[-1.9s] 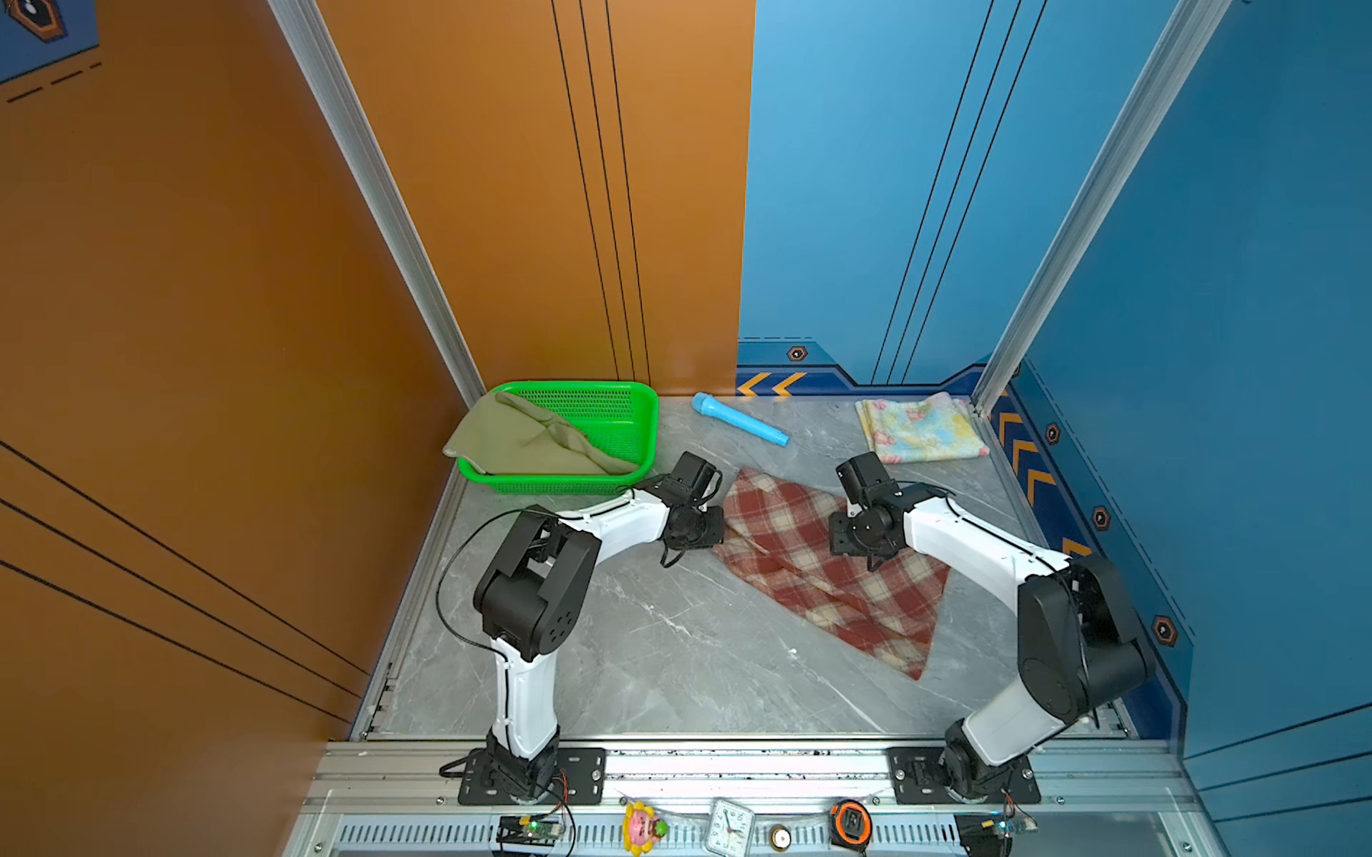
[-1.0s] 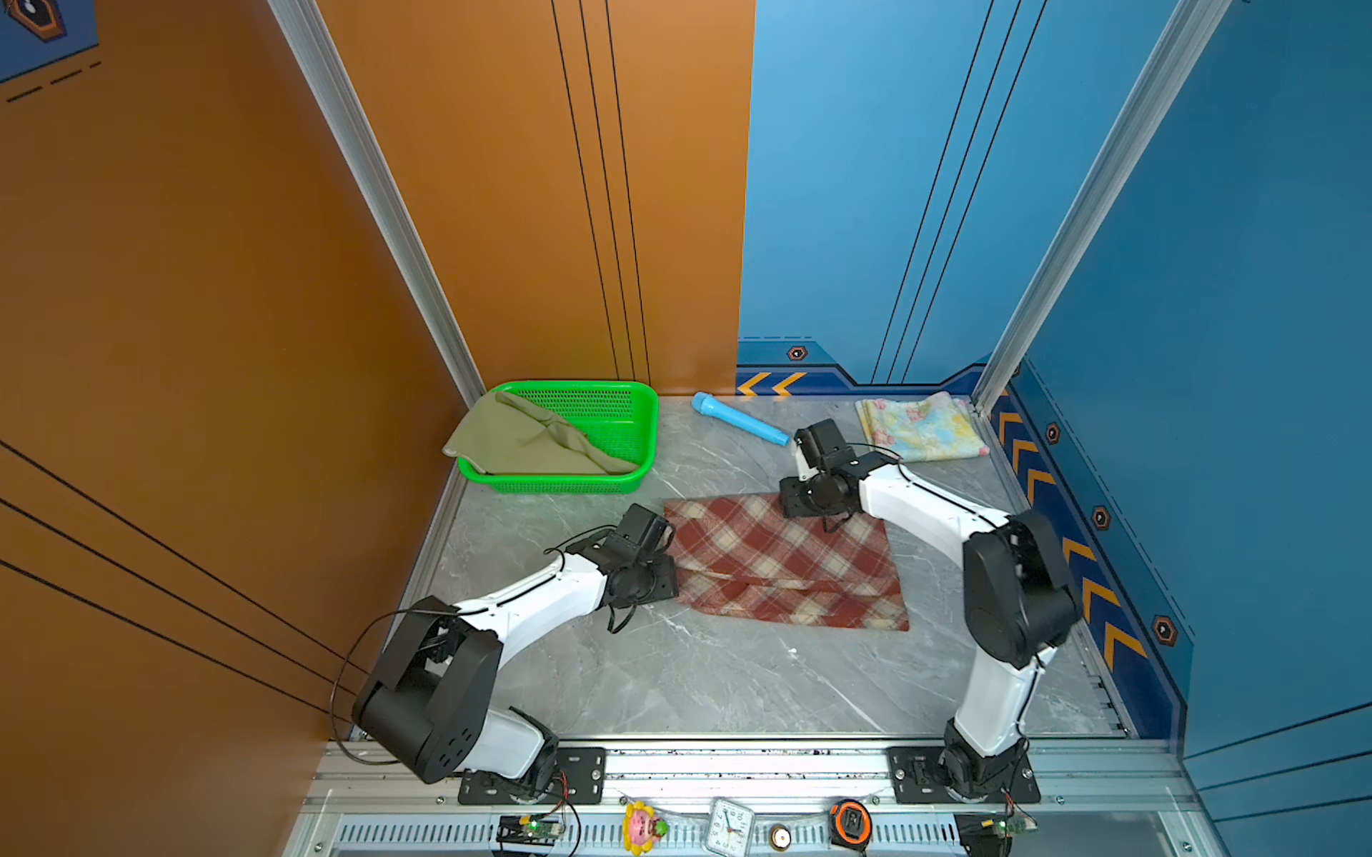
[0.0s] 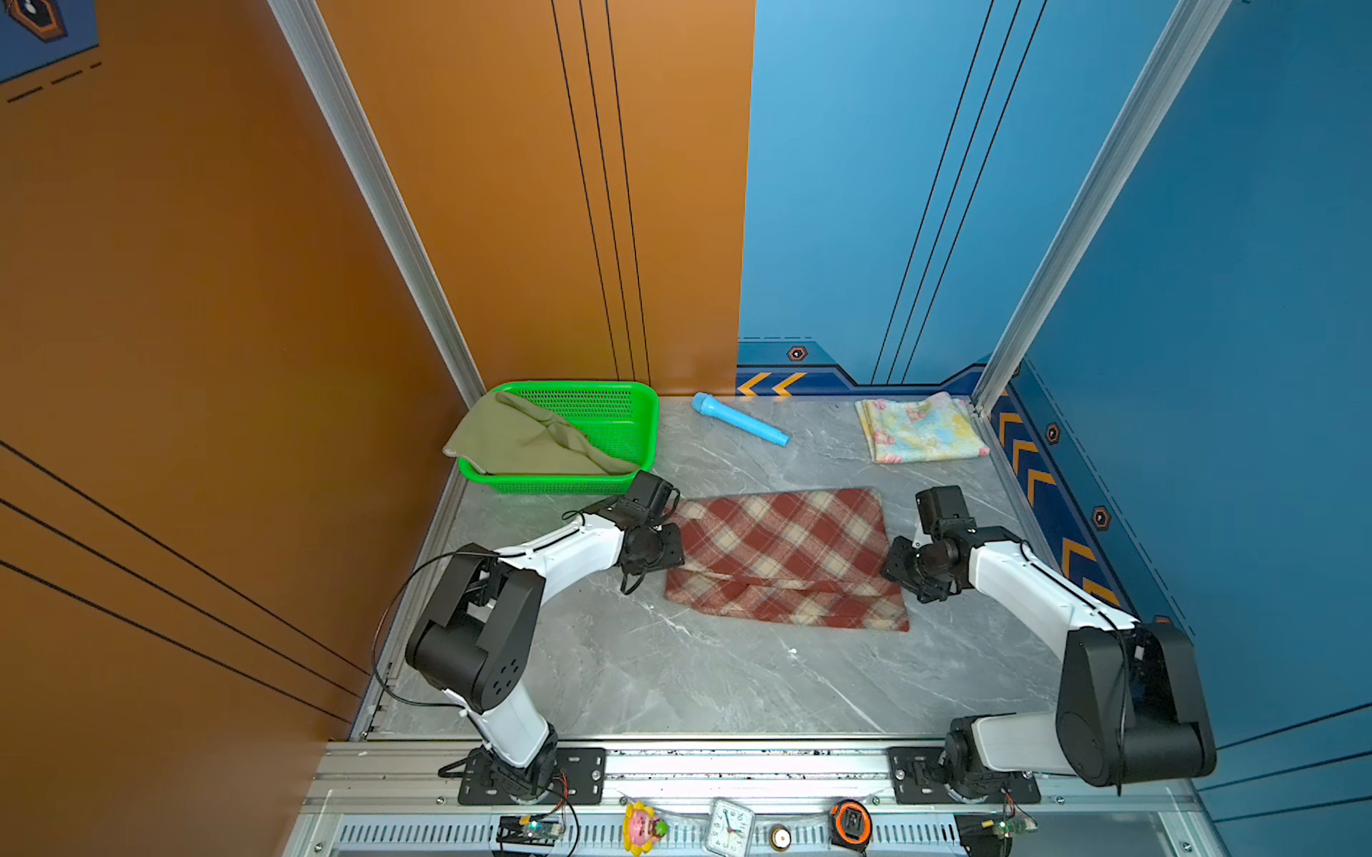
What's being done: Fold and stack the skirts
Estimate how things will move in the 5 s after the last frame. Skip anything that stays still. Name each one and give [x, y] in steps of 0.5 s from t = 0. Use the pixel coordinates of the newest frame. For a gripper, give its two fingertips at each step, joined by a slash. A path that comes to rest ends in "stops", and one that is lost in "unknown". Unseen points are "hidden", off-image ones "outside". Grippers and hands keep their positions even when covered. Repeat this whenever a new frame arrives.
red plaid skirt: [785, 559] [786, 558] [787, 557] [786, 565] [785, 574] [783, 582] [778, 587] [778, 587] [778, 587] [763, 566] [762, 561]
robot's left gripper: [657, 561]/[682, 555] [679, 539]/[680, 539] [683, 509]/[685, 508] [677, 575]/[679, 575] [674, 584]/[675, 584] [667, 565]/[669, 565] [640, 593]/[682, 589] [649, 589]/[684, 582] [672, 585]/[675, 585] [657, 522]/[660, 522] [713, 520]/[716, 521]
robot's right gripper: [881, 571]/[902, 582] [885, 568]/[890, 570] [905, 520]/[907, 521] [913, 594]/[916, 595] [911, 610]/[913, 610] [909, 599]/[910, 599] [889, 605]/[928, 625] [877, 585]/[914, 603] [870, 575]/[905, 593] [855, 566]/[883, 582] [822, 569]/[832, 577]

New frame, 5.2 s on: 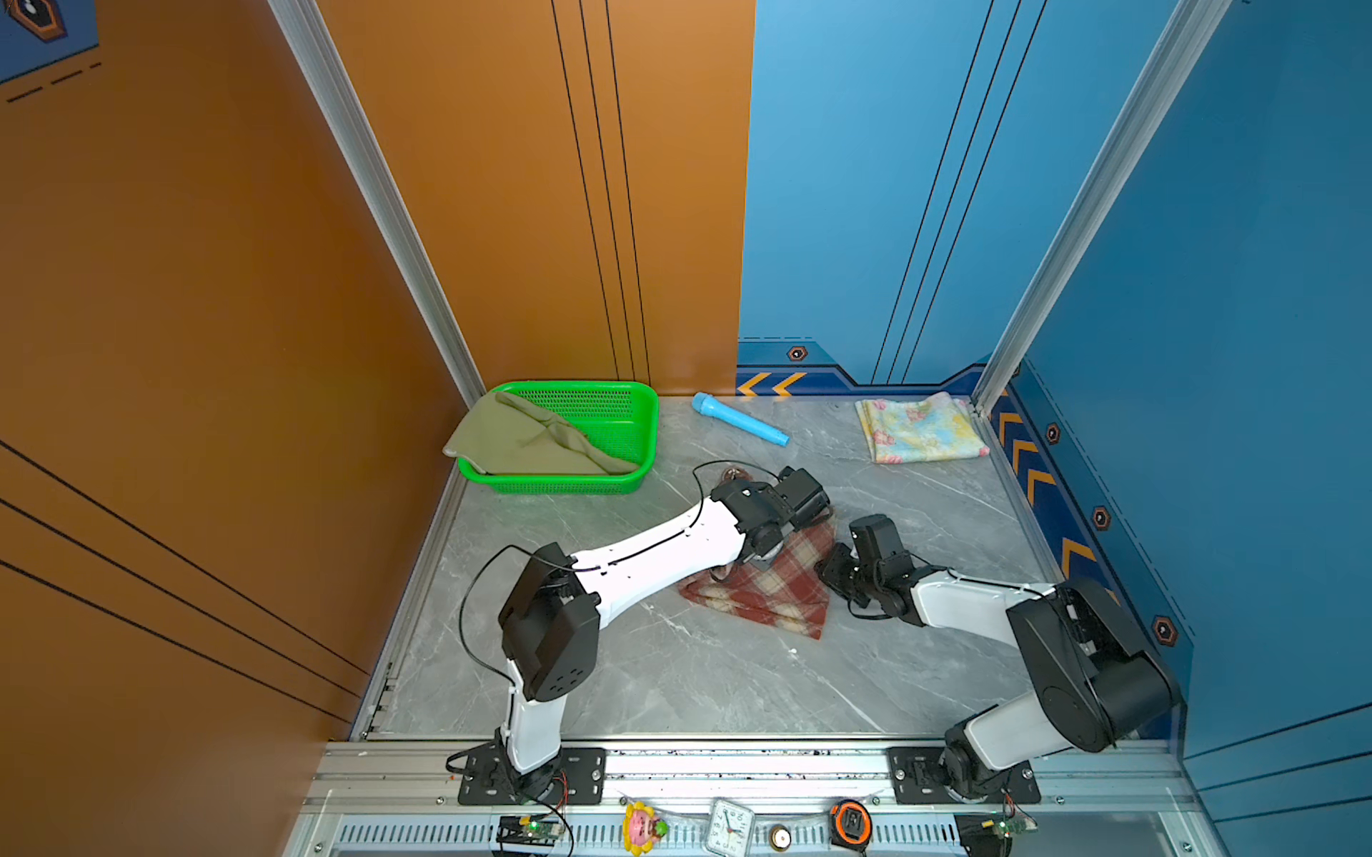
robot's left gripper: [742, 532]/[744, 534] [777, 550]/[779, 552] [790, 537]/[827, 562] [754, 546]/[787, 562] [781, 566]/[813, 584] [804, 581]/[805, 581] [815, 559]/[816, 560] [817, 562]/[825, 565] [806, 546]/[836, 555] [723, 536]/[752, 537] [712, 554]/[738, 559]
robot's right gripper: [815, 567]/[821, 572] [797, 553]/[812, 568] [848, 562]/[869, 584] [845, 563]/[867, 581] [833, 570]/[848, 585] [816, 569]/[827, 582] [815, 560]/[825, 575] [820, 552]/[830, 573] [834, 551]/[851, 579] [811, 543]/[839, 571] [792, 545]/[810, 559]

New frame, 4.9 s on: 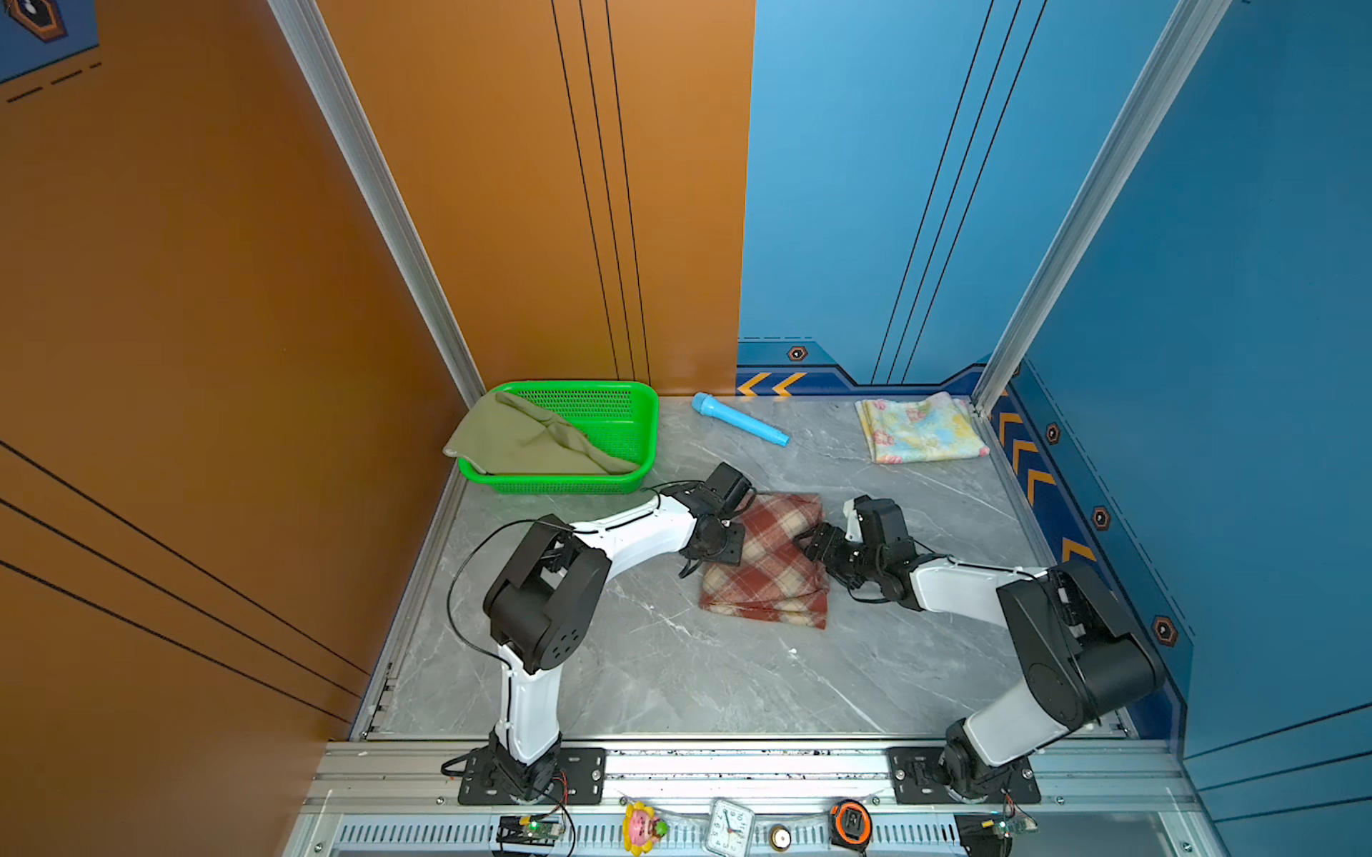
red plaid skirt: [765, 559] [765, 555] [785, 574] [806, 574] [850, 547] [888, 473] [899, 416] [909, 404] [913, 419] [921, 424] [924, 424]
robot's left gripper: [712, 551]/[738, 554] [707, 551]/[735, 556] [700, 534]/[734, 537] [700, 533]/[735, 536] [702, 527]/[737, 530] [706, 526]/[741, 529] [714, 513]/[759, 517] [714, 512]/[762, 517] [705, 491]/[753, 493] [631, 445]/[683, 439] [535, 436]/[585, 422]
robot's right gripper: [795, 544]/[820, 564] [797, 552]/[800, 554] [823, 581]/[826, 584] [847, 581]/[849, 585] [883, 515]/[885, 520] [942, 428]/[944, 433] [941, 375]/[943, 380] [943, 365]/[944, 369] [928, 411]/[935, 446] [925, 438]/[948, 482] [770, 467]/[814, 474]

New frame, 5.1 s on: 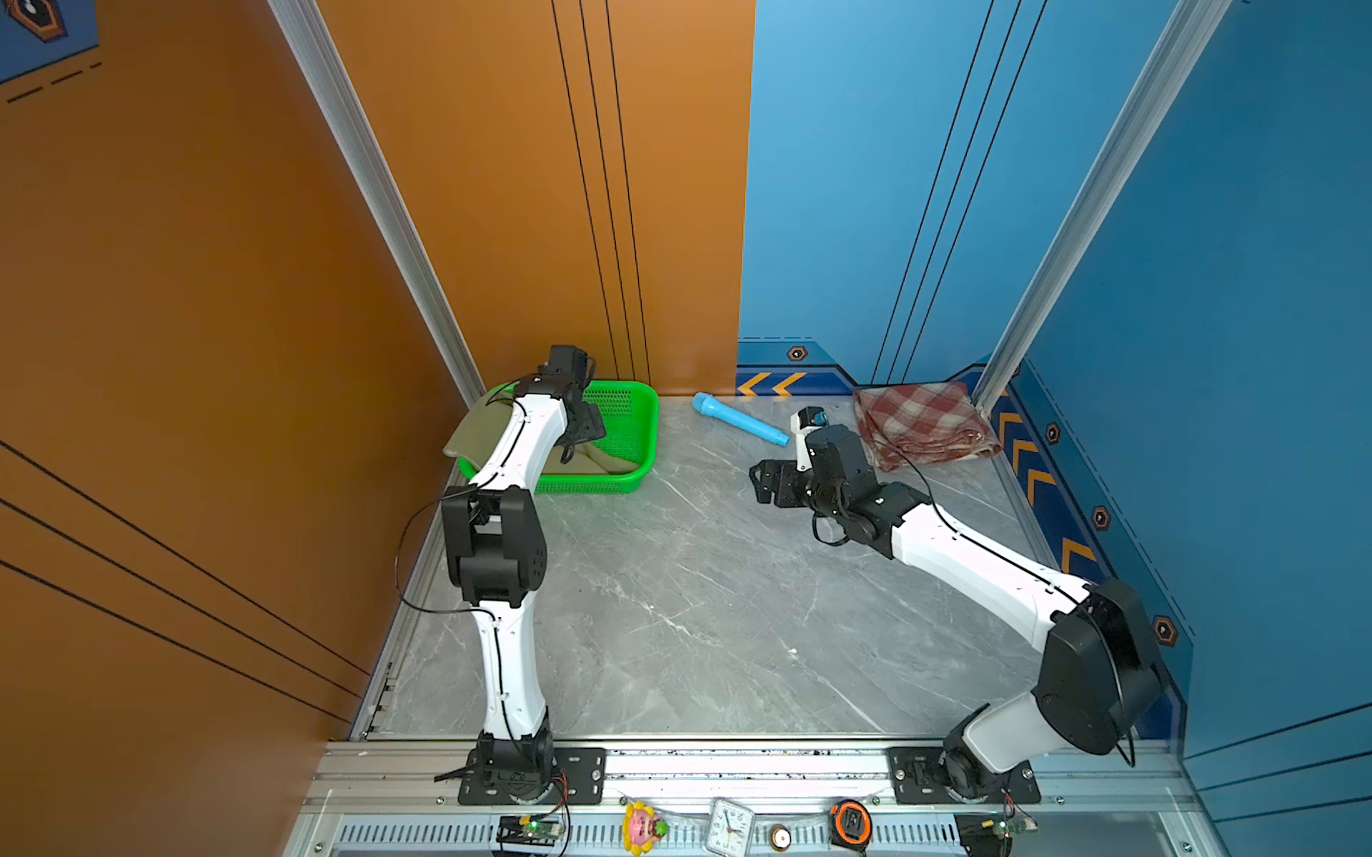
olive green skirt: [527, 439] [527, 439] [540, 437] [615, 390] [720, 518] [761, 561] [761, 562] [759, 557] [767, 552] stops
robot's left gripper: [540, 444]/[588, 432] [558, 461]/[591, 452] [570, 413]/[571, 412] [596, 315]/[598, 315] [724, 442]/[726, 442] [677, 501]/[731, 503] [634, 543]/[687, 538] [605, 557]/[657, 543] [630, 560]/[681, 551] [661, 544]/[712, 542] [673, 535]/[721, 540]
robot's right gripper: [752, 471]/[797, 471] [743, 469]/[787, 460] [761, 445]/[801, 445] [811, 426]/[851, 437] [896, 456]/[941, 475] [832, 529]/[879, 541] [753, 563]/[806, 552] [764, 537]/[765, 537] [866, 539]/[919, 562] [816, 567]/[870, 578] [799, 554]/[800, 554]

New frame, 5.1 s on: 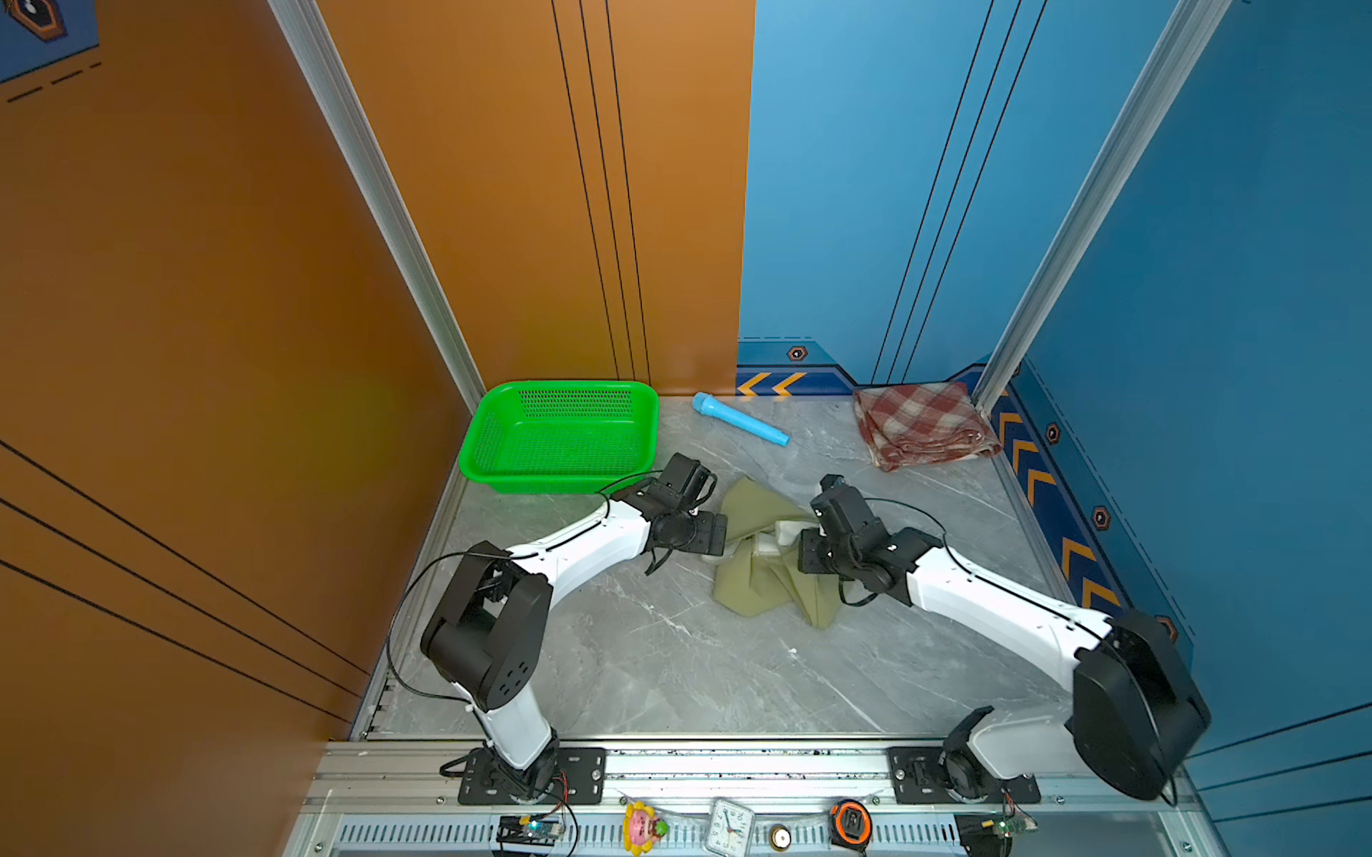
olive green skirt: [774, 553] [779, 552] [784, 551] [788, 536] [784, 525] [785, 507] [789, 510] [771, 602] [774, 615] stops
robot's left gripper: [675, 533]/[722, 539] [692, 542]/[738, 541] [749, 544]/[750, 544] [704, 438]/[704, 438] [646, 434]/[647, 434] [658, 424]/[659, 423] [668, 472]/[672, 471] [615, 569]/[658, 554] [642, 553]/[689, 543] [664, 520]/[711, 512] [676, 500]/[719, 494]
robot's right gripper: [807, 547]/[808, 547] [820, 560]/[821, 560] [827, 556]/[828, 556] [873, 506]/[874, 506] [914, 506]/[915, 506] [918, 468]/[919, 468] [917, 481]/[935, 481] [883, 537]/[941, 544] [844, 519]/[893, 536] [826, 502]/[859, 512] [819, 497]/[847, 504]

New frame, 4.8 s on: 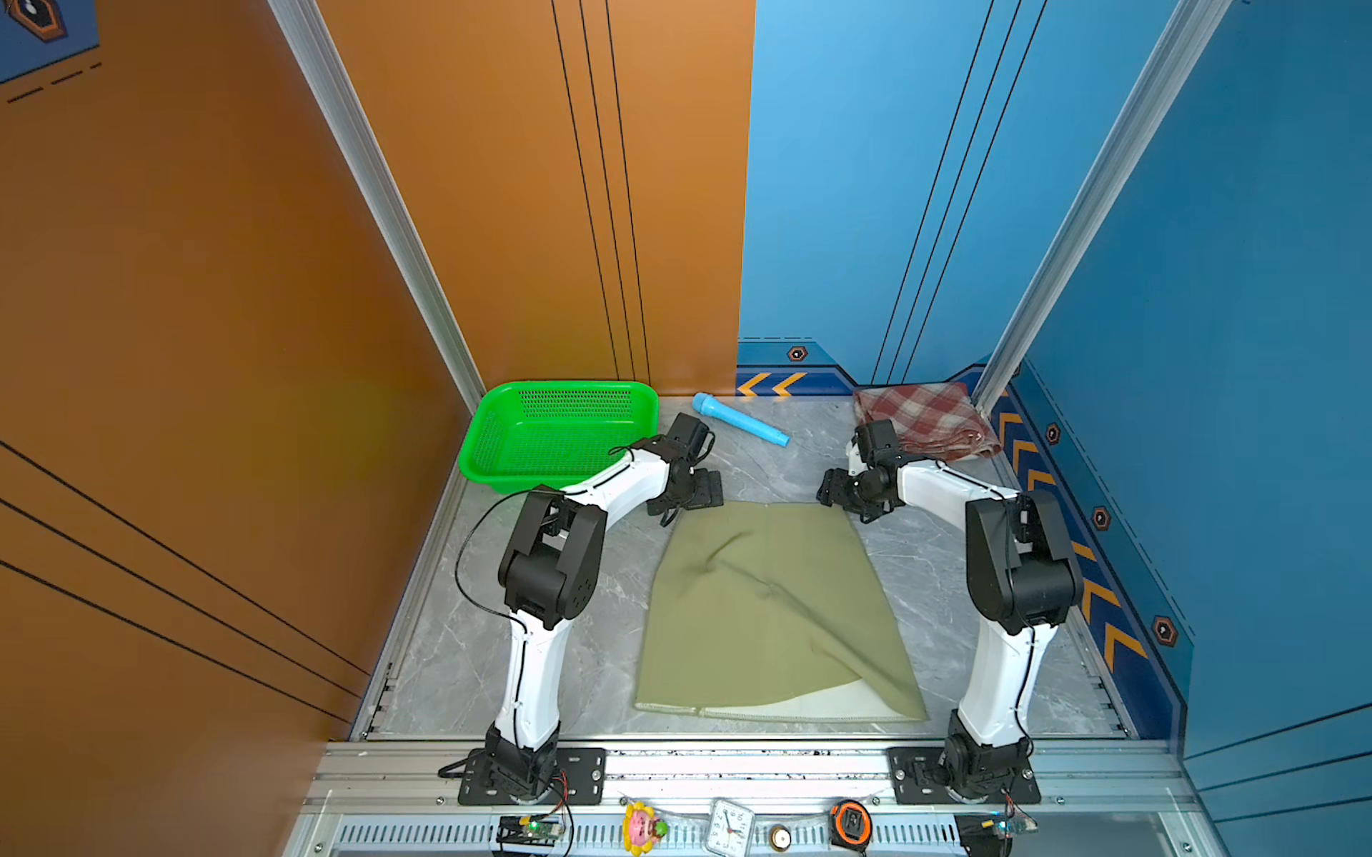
olive green skirt: [774, 615] [774, 615] [792, 584] [810, 554] [799, 550] [766, 575] stops
robot's left gripper: [670, 506]/[716, 499] [694, 496]/[705, 494] [703, 466]/[704, 466] [687, 446]/[689, 446] [684, 418]/[686, 418] [662, 476]/[698, 471] [662, 490]/[705, 489] [629, 564]/[673, 565] [621, 589]/[664, 588] [615, 607]/[656, 605] [614, 616]/[654, 613]
robot's right gripper: [819, 496]/[848, 504] [827, 499]/[832, 500] [833, 449]/[834, 450] [895, 421]/[896, 421] [924, 415]/[925, 415] [832, 454]/[869, 466] [866, 517]/[909, 534] [880, 599]/[911, 614] [890, 622]/[893, 624] [893, 597]/[894, 598] [880, 600]/[912, 612]

